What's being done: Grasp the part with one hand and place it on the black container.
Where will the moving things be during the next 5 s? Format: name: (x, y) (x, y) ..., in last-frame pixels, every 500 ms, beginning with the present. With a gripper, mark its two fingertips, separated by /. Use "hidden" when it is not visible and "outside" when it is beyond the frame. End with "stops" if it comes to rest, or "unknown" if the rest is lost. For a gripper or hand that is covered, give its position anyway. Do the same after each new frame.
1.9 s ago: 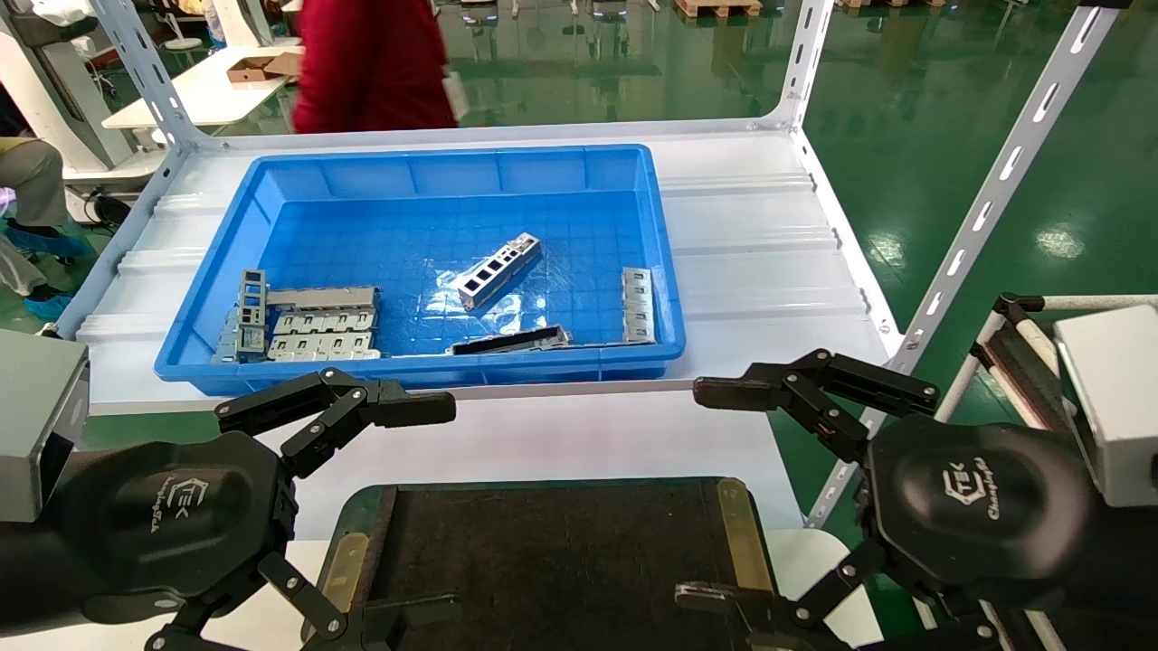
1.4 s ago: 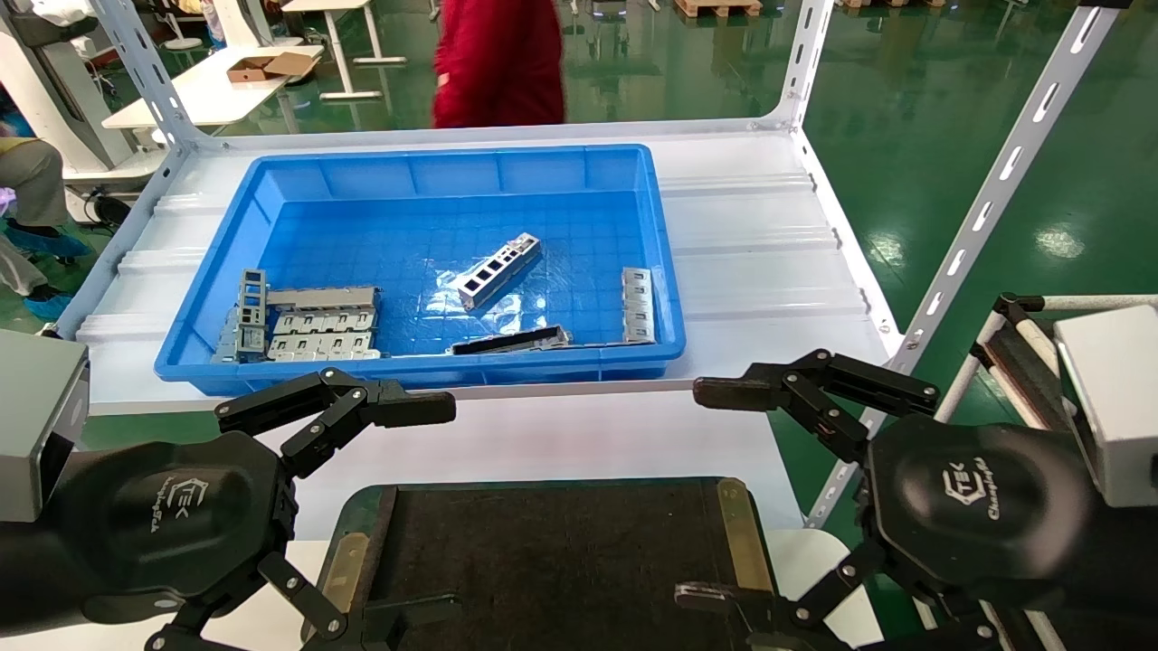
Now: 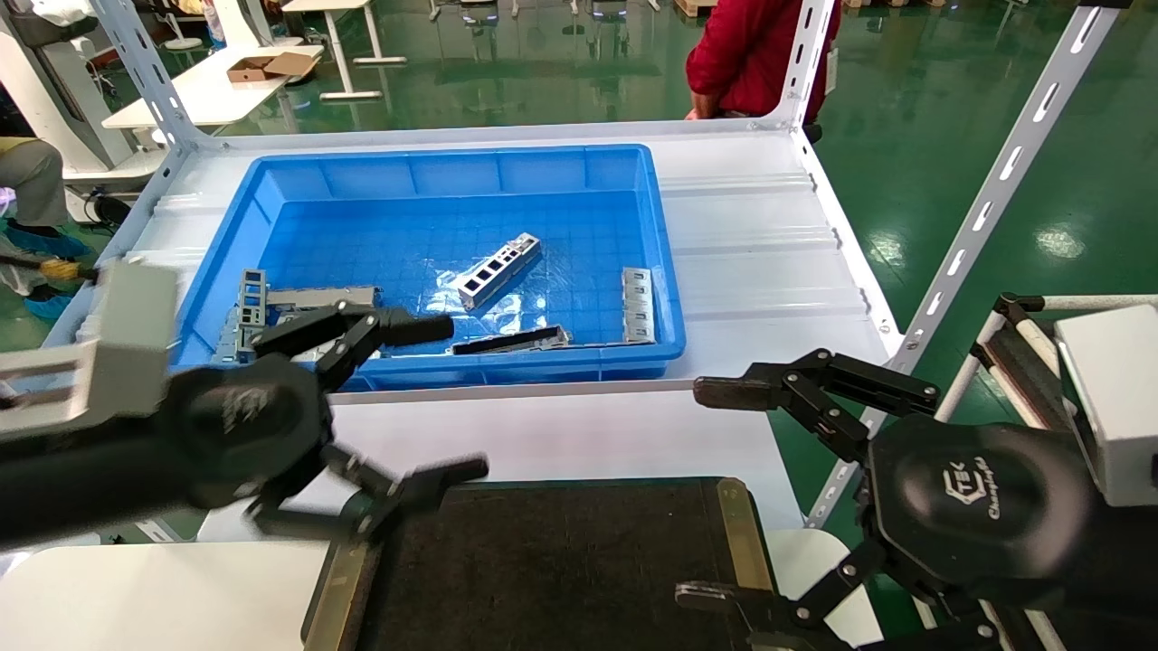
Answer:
silver perforated metal part: (498, 271) (498, 271) (498, 271) (498, 271) (498, 271) (498, 271) (497, 269) (496, 242) (500, 183) (526, 244) (530, 391)
robot's left gripper: (464, 462)/(440, 347) (497, 332)/(455, 260) (513, 261)/(464, 212) (518, 255)/(468, 216) (514, 272)/(466, 238) (509, 276)/(471, 251) (500, 274)/(483, 262) (498, 244)/(487, 238) (501, 184)/(490, 177) (511, 233)/(501, 223) (514, 396)/(505, 385)
robot's right gripper: (695, 597)/(695, 390) (695, 597)/(695, 390) (695, 597)/(695, 390) (695, 597)/(695, 390) (691, 592)/(692, 393) (673, 561)/(676, 412) (658, 514)/(660, 448) (655, 486)/(655, 472) stops

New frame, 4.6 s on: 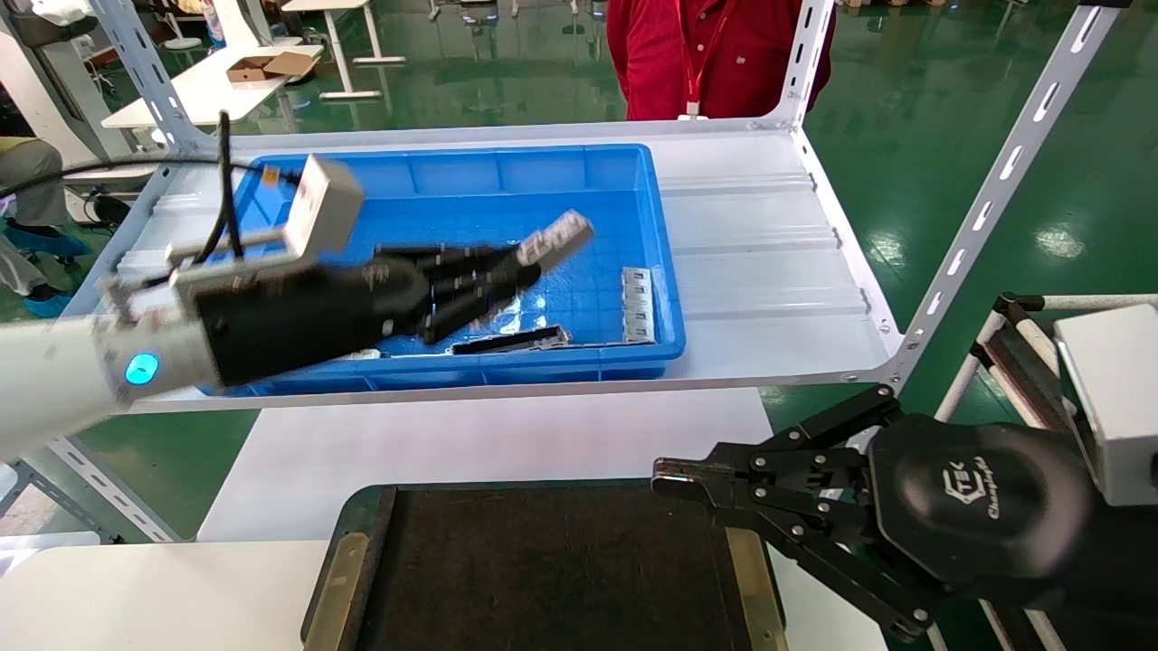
silver perforated metal part: (532, 262) (535, 416) (557, 544) (552, 535) (528, 530) (517, 549) (517, 555) stops
robot's left gripper: (513, 262)/(503, 251) (515, 428)/(505, 417) (546, 541)/(535, 533) (551, 541)/(539, 538) (532, 535)/(520, 535) (516, 557)/(504, 559) (515, 568)/(502, 569) (525, 560)/(501, 562) (542, 543)/(497, 546) (539, 546)/(483, 543) (508, 565)/(452, 551)
robot's right gripper: (655, 484)/(655, 474) (655, 484)/(655, 474) (655, 484)/(655, 474) (655, 484)/(655, 474) (654, 484)/(655, 474) (654, 484)/(655, 474) (654, 485)/(655, 473) (656, 508)/(658, 452) (671, 557)/(674, 415) (690, 591)/(691, 394) (695, 597)/(694, 390)

